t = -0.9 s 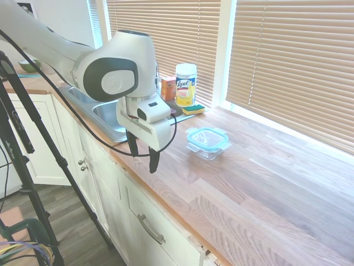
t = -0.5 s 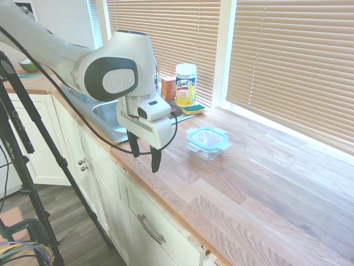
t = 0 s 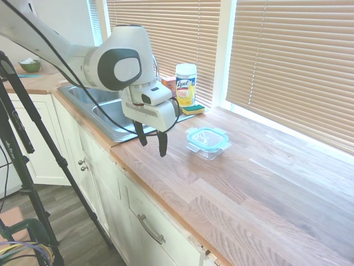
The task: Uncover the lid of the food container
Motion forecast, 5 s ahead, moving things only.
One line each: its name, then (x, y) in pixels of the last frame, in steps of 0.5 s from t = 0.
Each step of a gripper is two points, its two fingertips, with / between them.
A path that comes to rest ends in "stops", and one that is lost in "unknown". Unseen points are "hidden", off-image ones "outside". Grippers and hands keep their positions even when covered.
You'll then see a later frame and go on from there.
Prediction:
gripper: (165, 150)/(149, 142) (179, 127)/(164, 125) (195, 124)/(182, 125) (203, 124)/(190, 128) (201, 125)/(188, 131) (200, 126)/(189, 132) (201, 125)/(193, 131) (198, 127)/(189, 134) (195, 129)/(187, 135) (192, 130)/(189, 133) (190, 128)/(189, 128)

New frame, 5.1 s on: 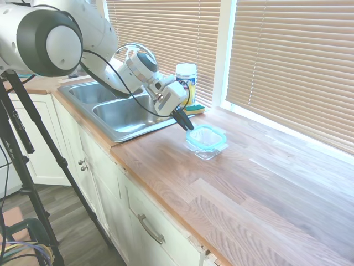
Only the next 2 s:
clear lid with teal rim: (206, 137) (210, 131) (220, 124) (233, 145) (247, 167)
gripper: (189, 127)/(189, 127) (197, 114)/(197, 114) (219, 100)/(219, 100) (244, 104)/(244, 104) (248, 139)/(248, 139)

